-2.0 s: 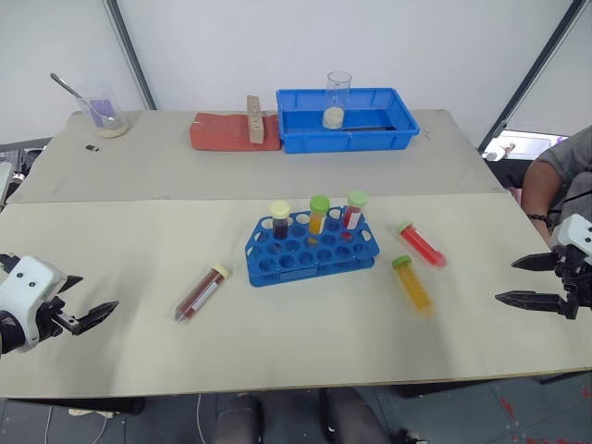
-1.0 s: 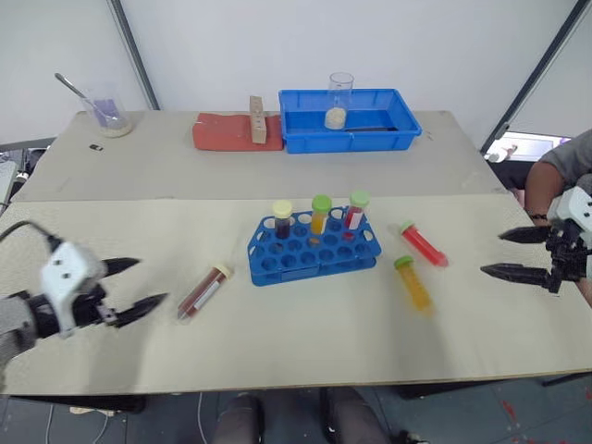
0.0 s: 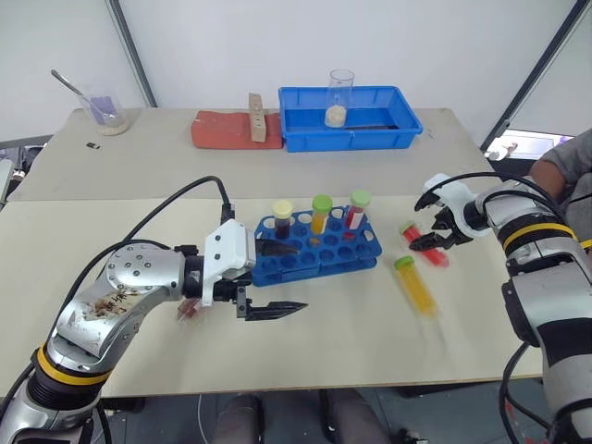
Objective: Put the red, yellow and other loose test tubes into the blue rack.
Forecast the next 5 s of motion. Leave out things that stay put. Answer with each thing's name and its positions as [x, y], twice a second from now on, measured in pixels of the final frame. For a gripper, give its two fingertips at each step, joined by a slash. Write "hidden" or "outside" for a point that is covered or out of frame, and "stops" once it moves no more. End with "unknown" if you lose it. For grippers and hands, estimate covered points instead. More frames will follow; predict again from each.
red test tube with green cap: [423, 244] [429, 230] [438, 213] [369, 225] [360, 222] [354, 220] [362, 227] [362, 241] stops
left gripper: [308, 304]/[300, 251] [298, 305]/[290, 253] [284, 302]/[275, 253] [285, 292]/[275, 241] [285, 297]/[278, 246] [283, 299]/[277, 247] [285, 296]/[278, 245] [287, 294]/[277, 245] [288, 302]/[276, 251] [293, 314]/[287, 261] [303, 322]/[295, 266]
right gripper: [409, 247]/[432, 228] [416, 238]/[435, 221] [424, 218]/[440, 204] [358, 232]/[375, 219] [349, 225]/[368, 215] [343, 222]/[364, 215] [347, 225]/[370, 218] [335, 244]/[372, 231] [382, 273]/[416, 248] [405, 273]/[438, 256] [390, 281]/[422, 253]

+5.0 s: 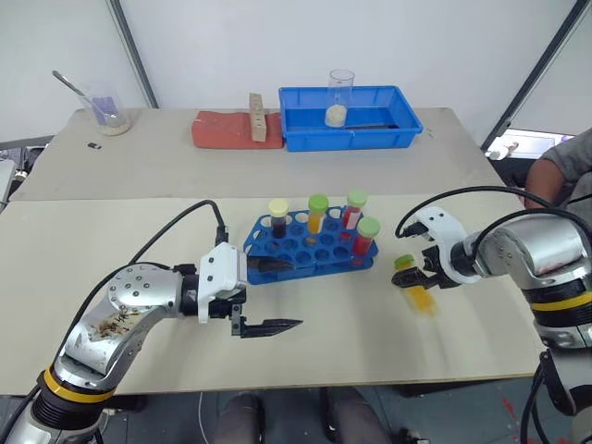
yellow test tube with green cap: [413, 286] [419, 283] [398, 297] [320, 234] [321, 232] [322, 241] [322, 247] [322, 247] [329, 247] stops
left gripper: [303, 322]/[295, 266] [307, 324]/[299, 270] [278, 302]/[262, 255] [261, 291]/[246, 244] [261, 286]/[247, 238] [263, 286]/[249, 238] [245, 285]/[231, 240] [202, 281]/[186, 244] [215, 288]/[195, 262] [221, 296]/[204, 277] [218, 290]/[206, 278]
right gripper: [390, 281]/[422, 253] [403, 281]/[415, 267] [380, 296]/[398, 281] [306, 230]/[328, 219] [307, 226]/[329, 218] [308, 235]/[333, 228] [310, 260]/[339, 239] [331, 308]/[346, 264] [300, 331]/[310, 276] [312, 322]/[324, 271] [327, 314]/[339, 266]

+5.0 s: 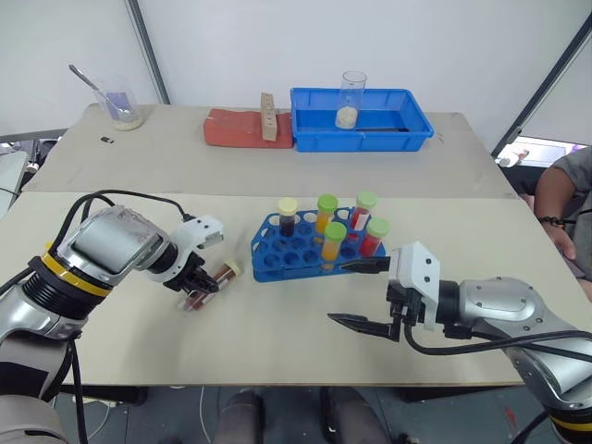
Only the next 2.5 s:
brown test tube with cream cap: [210, 287] [230, 235] [282, 221] [297, 229] [297, 235] [294, 240]
left gripper: [218, 290]/[206, 278] [235, 241]/[228, 229] [289, 228]/[278, 216] [305, 235]/[293, 224] [304, 241]/[292, 230] [302, 247]/[289, 235]
right gripper: [327, 314]/[339, 266] [352, 314]/[367, 265] [360, 307]/[376, 262] [363, 305]/[381, 262] [362, 302]/[381, 259] [361, 300]/[381, 258]

